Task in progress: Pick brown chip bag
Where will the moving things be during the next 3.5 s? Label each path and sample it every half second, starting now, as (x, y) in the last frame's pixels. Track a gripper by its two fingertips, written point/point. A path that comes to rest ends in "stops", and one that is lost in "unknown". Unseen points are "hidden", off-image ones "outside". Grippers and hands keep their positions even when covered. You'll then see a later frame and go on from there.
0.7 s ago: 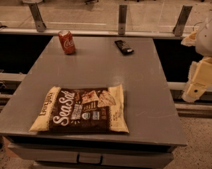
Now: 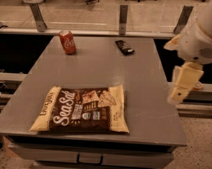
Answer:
brown chip bag: (81, 109) (81, 109) (81, 109) (81, 109) (79, 109) (78, 101) (79, 77) (79, 52)
robot gripper with yellow fingers: (172, 102)/(165, 47) (151, 112)/(143, 60) (130, 122)/(121, 72) (115, 128)/(106, 83) (109, 123)/(103, 88) (106, 111)/(102, 85) (106, 84)/(103, 66) (106, 57)/(104, 46)

